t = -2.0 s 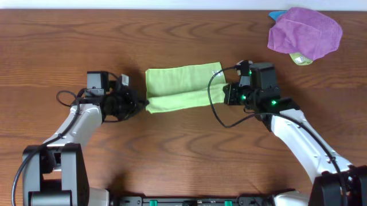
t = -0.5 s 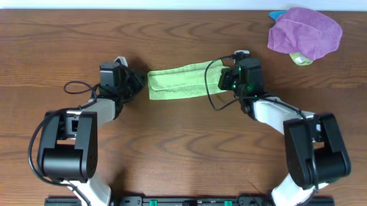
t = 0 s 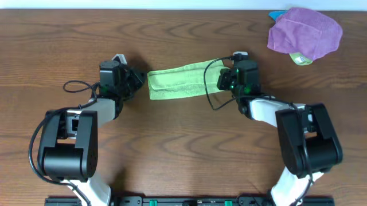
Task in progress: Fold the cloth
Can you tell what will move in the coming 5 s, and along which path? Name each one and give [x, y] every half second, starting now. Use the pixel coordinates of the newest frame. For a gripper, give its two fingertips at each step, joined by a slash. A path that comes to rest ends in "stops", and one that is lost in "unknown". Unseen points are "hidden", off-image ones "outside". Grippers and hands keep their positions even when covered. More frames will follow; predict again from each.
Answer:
light green cloth: [189, 81] [190, 80] [191, 80] [191, 80] [191, 80] [191, 80] [188, 81] [183, 82] [177, 84] [175, 84] [172, 85]
robot's left gripper: [144, 73]/[145, 73] [143, 75]/[148, 71] [150, 77]/[159, 68] [162, 80]/[162, 80] [159, 84]/[160, 84] [159, 84]/[160, 84] [159, 84]/[160, 84] [160, 85]/[160, 84] [151, 80]/[151, 79] [153, 92]/[153, 91] [153, 92]/[153, 92]
robot's right gripper: [221, 71]/[221, 71] [211, 64]/[233, 66] [225, 59]/[244, 71] [232, 65]/[248, 80] [223, 73]/[238, 88] [221, 72]/[234, 87] [218, 74]/[224, 80] [218, 73]/[218, 73] [206, 73]/[206, 73] [206, 66]/[206, 66] [190, 64]/[190, 64]

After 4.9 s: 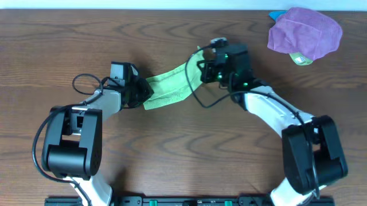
light green cloth: [173, 84] [168, 87] [162, 89] [160, 89] [159, 90] stops
robot's left gripper: [152, 92]/[153, 92] [152, 90]/[153, 90] [146, 85]/[146, 85] [121, 80]/[122, 80] [115, 79]/[115, 79] [111, 79]/[111, 79] [110, 77]/[111, 77] [100, 80]/[118, 71] [101, 97]/[117, 80] [120, 117]/[130, 99] [131, 116]/[140, 98]
robot's right gripper: [196, 63]/[196, 63] [173, 74]/[173, 74] [162, 78]/[162, 78] [158, 77]/[158, 77] [151, 81]/[151, 81] [147, 90]/[147, 90] [133, 95]/[146, 87] [145, 91]/[167, 81] [200, 76]/[228, 72] [233, 107]/[261, 105] [239, 117]/[267, 115]

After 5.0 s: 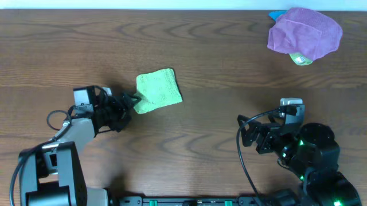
light green cloth: [157, 91] [157, 90] [161, 89] [164, 87] [151, 77] [124, 45] [98, 31] [90, 30] [89, 37] [90, 47] [90, 52]
robot's left gripper: [131, 116]/[140, 98] [140, 111]/[151, 95] [146, 101]/[157, 85] [157, 96]/[157, 95] [151, 85]/[151, 85] [125, 42]/[126, 42] [101, 30]/[101, 29] [93, 29]/[94, 28] [94, 37]/[94, 37] [90, 56]/[90, 55] [89, 66]/[93, 57]

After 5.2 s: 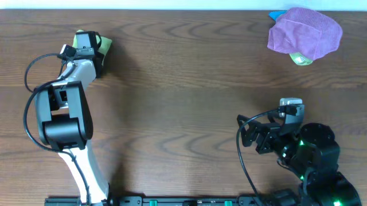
robot's left gripper: [87, 70]/[92, 58] [78, 79]/[85, 62] [72, 74]/[80, 56] [79, 75]/[91, 55] [61, 59]/[81, 38] [62, 61]/[83, 40] [54, 78]/[83, 62] [74, 120]/[104, 111] [86, 135]/[114, 131] stops

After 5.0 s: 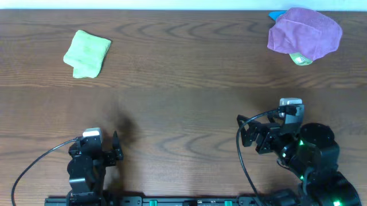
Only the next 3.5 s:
robot's right gripper: [239, 117]/[266, 115] [249, 126]/[279, 126] [258, 134]/[287, 136] [259, 137]/[289, 138] stops

